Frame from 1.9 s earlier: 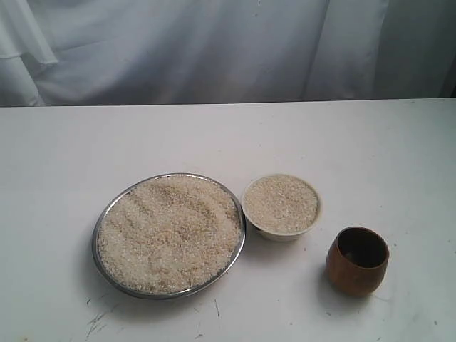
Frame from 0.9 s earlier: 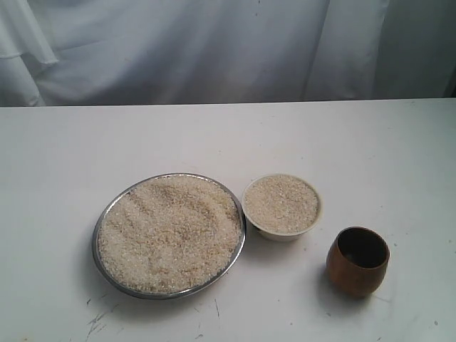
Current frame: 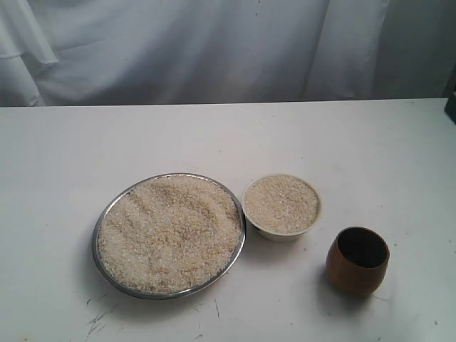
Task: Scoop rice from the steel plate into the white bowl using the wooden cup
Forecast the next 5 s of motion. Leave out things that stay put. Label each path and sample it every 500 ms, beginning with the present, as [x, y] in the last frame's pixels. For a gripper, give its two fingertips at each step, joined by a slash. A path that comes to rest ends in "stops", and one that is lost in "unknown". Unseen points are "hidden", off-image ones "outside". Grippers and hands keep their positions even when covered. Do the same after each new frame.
brown wooden cup: [358, 261] [358, 261] [358, 261] [358, 261] [358, 261] [358, 261] [358, 261] [359, 263] [361, 265] [321, 207] [287, 171]
robot's right gripper: outside [440, 132]/[440, 132] outside [450, 174]/[450, 174] [413, 155]/[413, 155] [401, 176]/[401, 176] [337, 237]/[384, 217] [332, 250]/[386, 226] [338, 273]/[384, 257] [295, 213]/[338, 200] [261, 179]/[300, 162]

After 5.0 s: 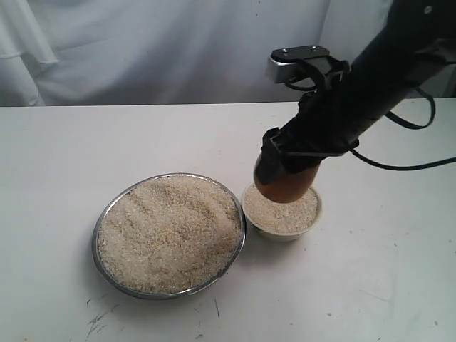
brown wooden cup: [287, 171] [217, 199] [215, 199] [216, 196] [215, 196] [213, 199] [212, 199] [212, 199] [207, 201] [199, 204] [191, 207]
robot's right gripper: [261, 179]/[300, 162] [197, 211]/[231, 182] [191, 226]/[223, 192] [210, 207]/[241, 171] [196, 215]/[226, 177] [191, 216]/[230, 172] [219, 166]/[255, 131] [260, 154]/[260, 154] [250, 169]/[250, 169] [237, 189]/[237, 189] [218, 197]/[218, 197]

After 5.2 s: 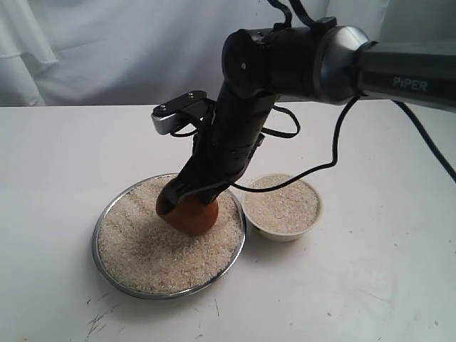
brown wooden cup: [188, 208] [183, 209] [178, 209] [177, 209] [177, 209] [176, 210] [176, 210] [177, 210] [179, 209] [178, 209] [189, 188]
robot's right gripper: [204, 198]/[204, 198] [190, 193]/[190, 193] [188, 199]/[193, 195] [181, 209]/[213, 166] [184, 212]/[207, 171] [179, 217]/[202, 180] [171, 229]/[193, 190] [167, 240]/[189, 201] [168, 232]/[189, 197] [166, 233]/[189, 200] [174, 211]/[193, 173]

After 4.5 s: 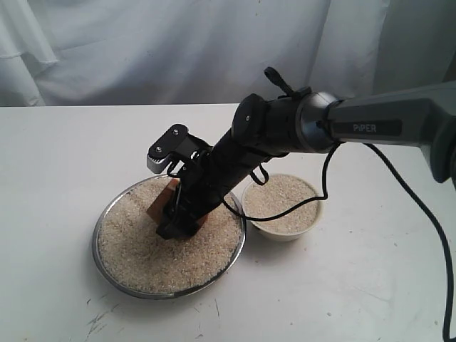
brown wooden cup: [178, 209] [189, 188] [203, 182] [218, 185] [218, 183] [217, 180] [217, 178] [213, 181] [206, 193] [200, 202] [197, 207]
robot's right gripper: [166, 233]/[189, 200] [174, 211]/[193, 173] [184, 199]/[207, 162] [217, 208]/[222, 159] [237, 189]/[225, 141] [235, 199]/[209, 159] [240, 188]/[210, 151] [242, 190]/[210, 157] [229, 209]/[197, 176] [222, 215]/[189, 184] [210, 222]/[177, 189]

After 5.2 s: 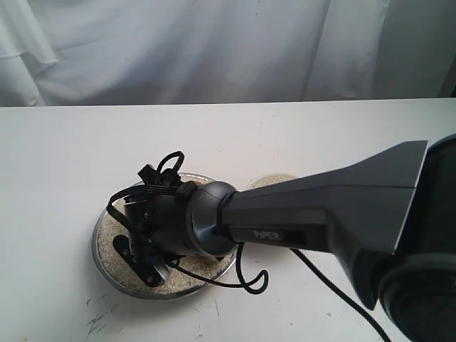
brown wooden cup: [195, 209] [192, 214] [186, 215] [182, 217] [179, 216] [179, 216] [177, 215] [175, 211] [178, 186] [208, 162] [250, 153]
robot's right gripper: [207, 226]/[175, 193] [198, 231]/[173, 193] [188, 234]/[167, 193] [181, 239]/[169, 195] [176, 244]/[167, 200] [173, 245]/[169, 201] [171, 245]/[172, 202] [164, 238]/[167, 198] [167, 224]/[168, 186] [204, 199]/[203, 157] [244, 188]/[248, 147]

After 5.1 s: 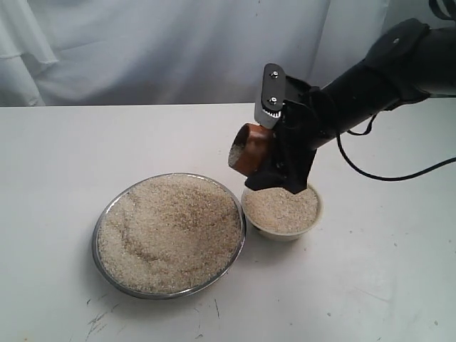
brown wooden cup: [258, 151] [298, 146] [319, 159] [320, 171] [318, 173] [318, 174] [317, 176] [317, 177] [318, 178] [317, 173] [311, 170]
robot's right gripper: [251, 185]/[256, 145] [295, 177]/[296, 139] [317, 192]/[315, 154] [314, 204]/[310, 164] [313, 201]/[309, 159] [314, 204]/[310, 161] [313, 203]/[307, 158] [321, 204]/[313, 158] [326, 204]/[316, 158] [325, 197]/[312, 151] [322, 191]/[304, 145]

